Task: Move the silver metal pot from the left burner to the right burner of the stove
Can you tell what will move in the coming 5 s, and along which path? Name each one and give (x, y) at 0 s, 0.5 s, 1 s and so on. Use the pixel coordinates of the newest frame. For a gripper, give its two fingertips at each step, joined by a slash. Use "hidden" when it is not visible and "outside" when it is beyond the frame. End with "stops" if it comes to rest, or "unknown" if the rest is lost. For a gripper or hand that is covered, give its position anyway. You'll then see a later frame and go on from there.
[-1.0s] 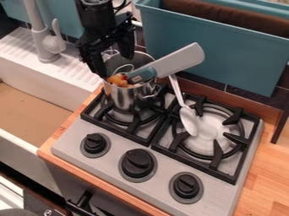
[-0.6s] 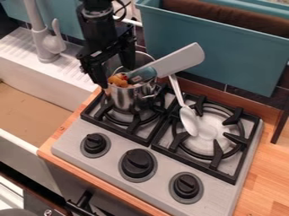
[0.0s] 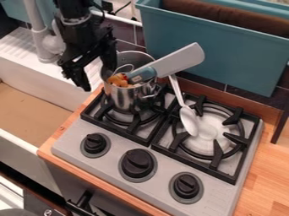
silver metal pot: (130, 82) (130, 82) (129, 80) (128, 78) (112, 87) (118, 91) (139, 96) (179, 105) (214, 119) (219, 129) (220, 133)
toy knife with teal handle: (166, 64) (166, 63) (165, 59) (165, 55) (152, 58) (162, 55) (188, 57) (234, 71) (266, 96) (271, 109) (273, 115)
orange plush toy: (121, 83) (121, 83) (121, 82) (120, 81) (104, 88) (109, 90) (129, 96) (170, 107) (205, 123) (211, 134) (212, 138)
black robot gripper: (88, 90)/(112, 71) (93, 94)/(115, 75) (100, 93)/(114, 80) (107, 92)/(114, 85) (92, 95)/(97, 88) (94, 99)/(101, 92) (113, 105)/(120, 98) (156, 117)/(162, 109) (193, 134)/(200, 126) (198, 146)/(205, 137) (199, 151)/(206, 142)

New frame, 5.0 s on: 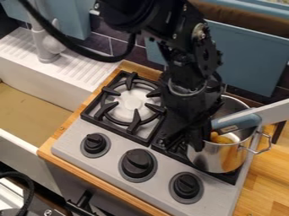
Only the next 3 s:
silver metal pot: (220, 133) (220, 134) (219, 134) (219, 134) (214, 135) (209, 137) (206, 138)
toy knife with teal handle: (273, 115) (273, 124) (273, 128) (273, 128) (243, 139) (206, 153) (183, 161)
orange plush toy: (212, 138) (211, 139) (208, 138) (208, 138) (204, 140) (198, 143) (194, 144)
black robot gripper: (199, 151)/(206, 142) (191, 154)/(206, 142) (177, 160)/(206, 136) (171, 153)/(199, 130) (160, 143)/(189, 120) (149, 132)/(177, 109) (142, 126)/(170, 102)

